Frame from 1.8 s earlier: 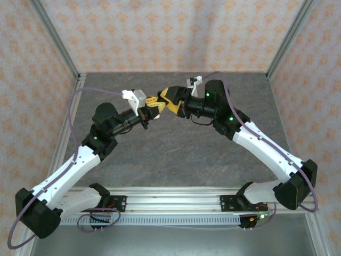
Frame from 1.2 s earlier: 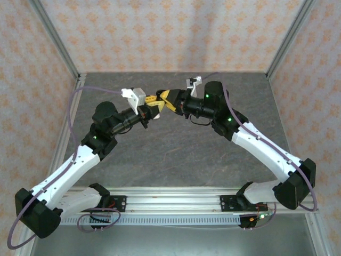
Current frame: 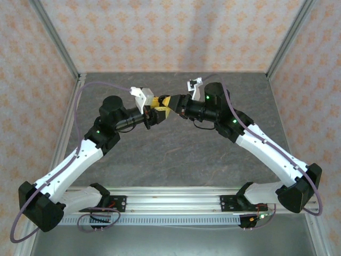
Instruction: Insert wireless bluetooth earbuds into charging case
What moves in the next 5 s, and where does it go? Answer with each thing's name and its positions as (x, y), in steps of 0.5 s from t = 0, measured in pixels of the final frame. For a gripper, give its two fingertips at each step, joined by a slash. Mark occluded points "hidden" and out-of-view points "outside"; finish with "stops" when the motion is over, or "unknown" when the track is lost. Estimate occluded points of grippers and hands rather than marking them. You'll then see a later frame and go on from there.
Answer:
black round charging case: (164, 101) (164, 100) (157, 109) (155, 114) (157, 115) (160, 114) (158, 113) (157, 113) (156, 113) stops
black wireless earbud: hidden hidden (193, 103) hidden hidden (193, 103) hidden hidden hidden (191, 139) (191, 139)
robot's left gripper: (165, 100)/(169, 107) (167, 103)/(169, 106) (157, 112)/(159, 115) (156, 117)/(158, 120) (159, 117)/(161, 120) (161, 116)/(163, 119) (158, 115)/(160, 118) (157, 114)/(159, 117) (156, 116)/(158, 119) stops
robot's right gripper: (164, 106)/(167, 106) (163, 105)/(169, 106) (183, 93)/(192, 95) (192, 104)/(200, 106) (184, 96)/(190, 95) (186, 105)/(192, 102) (188, 107)/(191, 106) (181, 107)/(182, 107) (181, 128)/(182, 128) (190, 137)/(195, 138) (193, 125)/(197, 125)

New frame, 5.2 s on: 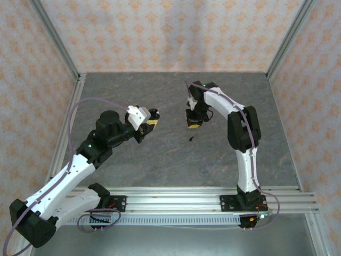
black round charging case: (153, 115) (152, 116) (151, 117) (150, 118) (153, 122) (154, 123) (152, 122) (151, 123) (151, 124) (152, 124) (154, 118)
robot's left gripper: (153, 117)/(156, 120) (152, 118)/(155, 121) (151, 119)/(153, 122) (150, 120)/(152, 123) (154, 125)/(155, 128) (155, 125)/(157, 129) (154, 125)/(156, 128) (152, 125)/(154, 128) (152, 125)/(154, 128) (152, 126)/(154, 129) (157, 121)/(159, 124)
robot's right gripper: (189, 128)/(190, 128) (188, 133)/(189, 132) (189, 136)/(190, 137) (193, 149)/(195, 150) (190, 136)/(197, 137) (188, 138)/(194, 138) (186, 143)/(191, 142) (188, 143)/(191, 142) (188, 143)/(193, 142) (189, 142)/(191, 141) (188, 113)/(189, 113)

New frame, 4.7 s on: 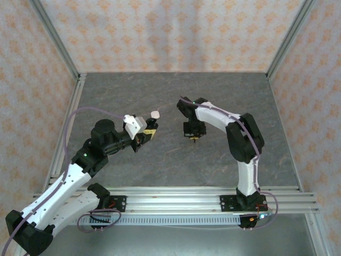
black round charging case: (152, 124) (155, 115) (158, 107) (157, 107) (157, 107) (157, 107) (158, 107) (158, 108) (158, 107) (158, 107) (162, 108)
robot's left gripper: (152, 126)/(154, 129) (159, 116)/(161, 119) (159, 108)/(162, 111) (159, 107)/(162, 110) (160, 108)/(162, 110) stops
robot's right gripper: (192, 139)/(193, 138) (181, 104)/(182, 104) (162, 104)/(162, 104) (156, 105)/(156, 105) (155, 106)/(155, 106) (157, 106)/(157, 106) (157, 108)/(158, 107) (156, 111)/(157, 110) (153, 110)/(164, 103) (160, 110)/(161, 110) (158, 113)/(159, 113)

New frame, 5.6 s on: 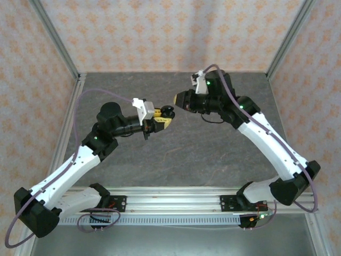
black round charging case: (167, 113) (171, 113) (173, 114) (170, 119) (165, 133) (159, 144) (156, 145) stops
robot's left gripper: (169, 115)/(170, 118) (174, 115)/(175, 118) (175, 114)/(175, 118) (174, 115)/(175, 118) (173, 124)/(175, 126) (161, 146)/(164, 147) (135, 125)/(152, 130) (98, 118)/(118, 119) (103, 118)/(122, 118) stops
robot's right gripper: (173, 103)/(175, 103) (171, 110)/(173, 110) (175, 109)/(178, 108) (186, 106)/(189, 103) (205, 112)/(219, 111) (228, 120)/(249, 123) (234, 116)/(255, 119) (236, 121)/(256, 123) (235, 120)/(255, 123) (234, 116)/(253, 119) (234, 117)/(253, 119)

